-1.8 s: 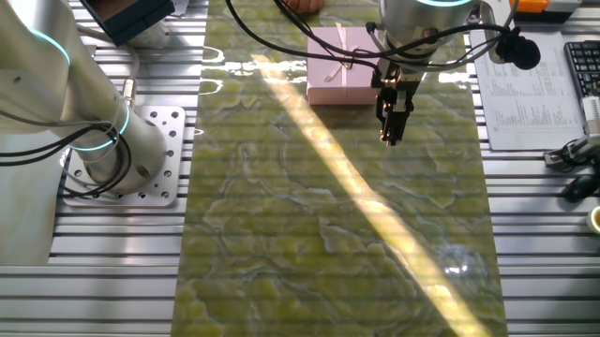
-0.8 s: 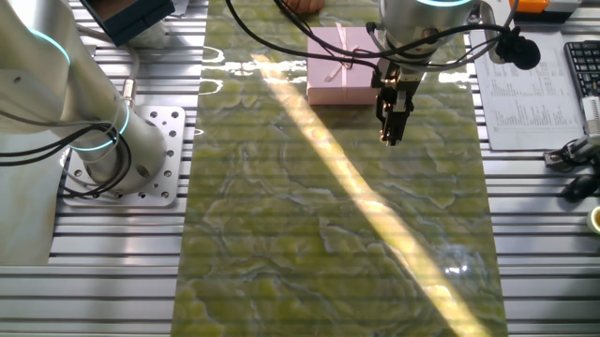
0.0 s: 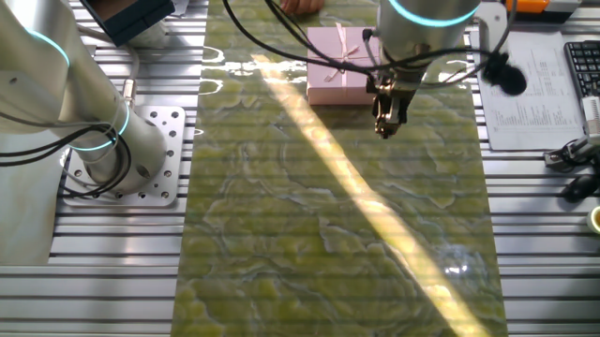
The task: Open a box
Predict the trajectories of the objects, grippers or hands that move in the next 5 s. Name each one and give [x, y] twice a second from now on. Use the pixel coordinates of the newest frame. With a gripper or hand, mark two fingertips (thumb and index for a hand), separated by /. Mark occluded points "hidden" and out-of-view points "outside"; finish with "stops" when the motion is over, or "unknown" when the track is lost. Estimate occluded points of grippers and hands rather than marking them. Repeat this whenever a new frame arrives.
human hand: [281, 7]/[290, 13] [290, 14]/[299, 21] [300, 25]/[312, 29] [308, 30]/[322, 33] [309, 30]/[323, 34] [309, 30]/[323, 34] [309, 31]/[323, 34] [308, 31]/[323, 35] [307, 31]/[326, 36] stops
gripper: [383, 97]/[381, 134] [383, 110]/[382, 121] [383, 116]/[383, 116] [383, 112]/[383, 112] [383, 109]/[383, 109] [382, 108]/[382, 108] [376, 89]/[376, 89] [377, 87]/[377, 87] [377, 87]/[377, 87] [368, 64]/[369, 67] [354, 58]/[361, 74]

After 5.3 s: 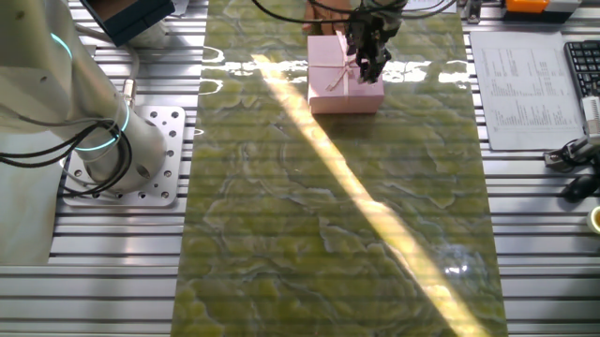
pink box lid with ribbon bow: [345, 69] [345, 70] [345, 70] [351, 77] [356, 66] [364, 61] [369, 90] [372, 121] [373, 135] [372, 139] [371, 143]
pink box base: [345, 77] [345, 78] [345, 78] [351, 87] [357, 89] stops
gripper: [350, 59]/[360, 82] [342, 57]/[350, 79] [343, 62]/[348, 76] [352, 70]/[353, 71] [355, 55]/[355, 56] [364, 53]/[365, 54] [371, 88]/[371, 89] [374, 117]/[375, 118] [373, 130]/[374, 131] stops

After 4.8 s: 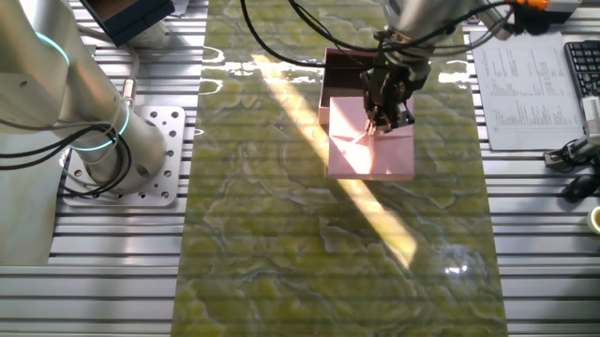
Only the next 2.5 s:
pink box lid with ribbon bow: [371, 139] [370, 151] [373, 161] [376, 171] stops
gripper: [372, 131]/[372, 132] [372, 143]/[373, 144] [376, 162]/[376, 163] [381, 166]/[381, 167] [380, 159]/[384, 165] [383, 133]/[388, 143]

